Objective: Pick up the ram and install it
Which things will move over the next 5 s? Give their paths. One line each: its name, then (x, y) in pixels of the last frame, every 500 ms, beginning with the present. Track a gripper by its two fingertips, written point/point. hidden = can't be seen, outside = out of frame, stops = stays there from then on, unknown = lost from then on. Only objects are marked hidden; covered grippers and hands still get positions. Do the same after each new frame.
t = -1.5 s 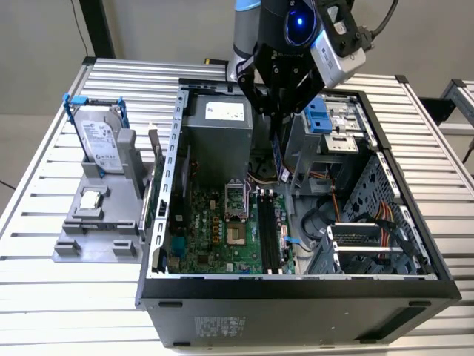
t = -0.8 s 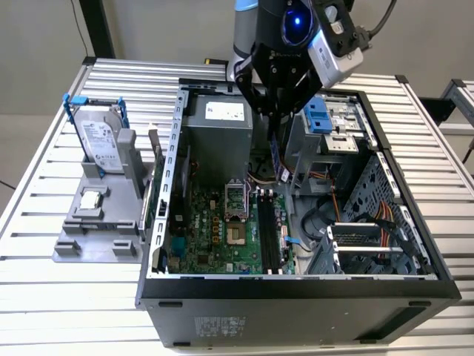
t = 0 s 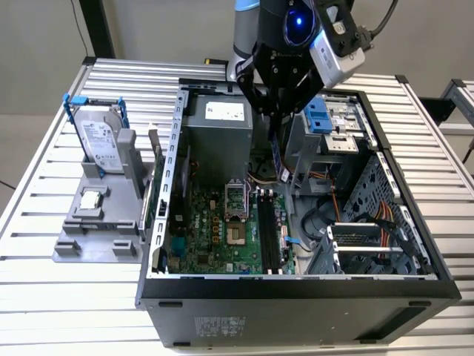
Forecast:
blue RAM stick: (273, 139) (277, 139) (281, 139) (284, 139) (288, 139) (290, 139) (293, 138) (296, 138) (298, 138) stops
black robot gripper: (270, 136)/(276, 135) (274, 136)/(280, 135) (278, 136)/(284, 135) (281, 136)/(287, 135) (285, 136)/(291, 135) (288, 136)/(294, 135) (290, 136)/(296, 135) (293, 136)/(299, 135) (295, 136)/(301, 135) stops

